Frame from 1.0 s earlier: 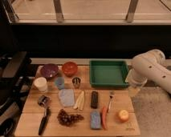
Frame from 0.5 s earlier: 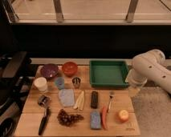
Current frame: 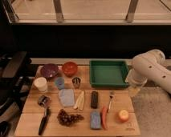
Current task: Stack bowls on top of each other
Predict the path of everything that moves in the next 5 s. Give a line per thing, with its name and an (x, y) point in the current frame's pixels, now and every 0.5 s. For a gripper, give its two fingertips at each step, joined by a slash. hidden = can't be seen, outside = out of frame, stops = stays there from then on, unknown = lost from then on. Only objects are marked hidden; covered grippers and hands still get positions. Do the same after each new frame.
robot's right gripper: (132, 97)/(128, 81) (132, 97)/(128, 81) (132, 97)/(128, 81) (132, 95)/(127, 79) (117, 89)/(110, 74) (108, 87)/(99, 72) (105, 85)/(96, 71) (94, 73)/(83, 62) (89, 70)/(78, 60) (88, 70)/(78, 60) (86, 71)/(76, 62)

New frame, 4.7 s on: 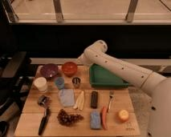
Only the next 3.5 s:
red bowl: (70, 69) (70, 69) (69, 69) (68, 69) (69, 62) (65, 56) (56, 56) (51, 60)
robot's right gripper: (88, 70)/(78, 60) (84, 72)/(75, 64) (80, 75)/(71, 67) (76, 74)/(72, 70) (76, 69)/(76, 68) (74, 61)/(74, 60) (64, 61)/(63, 60) (63, 68)/(54, 62)

